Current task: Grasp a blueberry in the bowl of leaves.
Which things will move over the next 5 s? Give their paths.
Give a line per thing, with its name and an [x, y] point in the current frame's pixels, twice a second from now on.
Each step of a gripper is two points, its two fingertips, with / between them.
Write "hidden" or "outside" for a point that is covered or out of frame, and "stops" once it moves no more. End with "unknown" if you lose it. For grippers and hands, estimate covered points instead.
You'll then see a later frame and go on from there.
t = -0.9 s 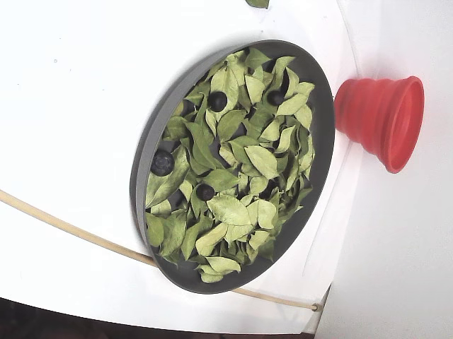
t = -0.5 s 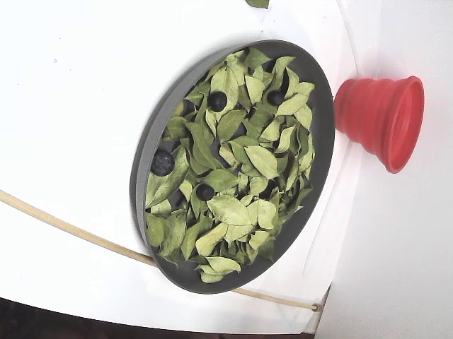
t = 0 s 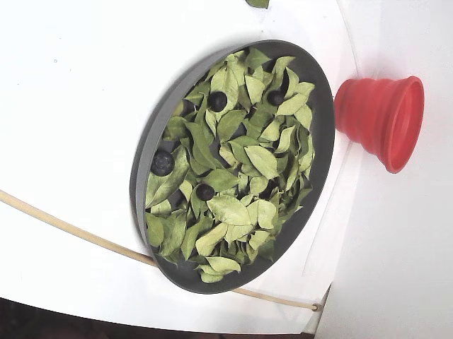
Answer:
gripper: outside outside outside outside outside outside outside/[366, 336] [341, 315]/[340, 309] [308, 286]/[304, 280] [288, 260]/[282, 254] [258, 242]/[251, 236]

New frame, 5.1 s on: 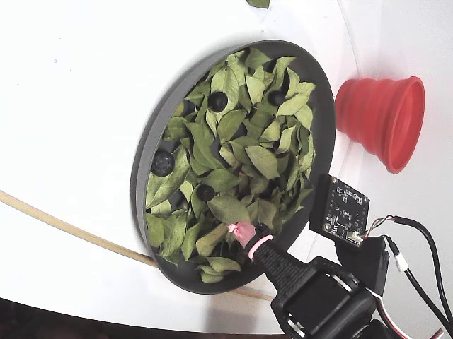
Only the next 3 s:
gripper: [251, 239]/[244, 233] [242, 219]/[235, 212] [227, 212]/[218, 205] [217, 198]/[208, 190] [212, 195]/[205, 189] [210, 198]/[206, 194] [211, 197]/[209, 196]

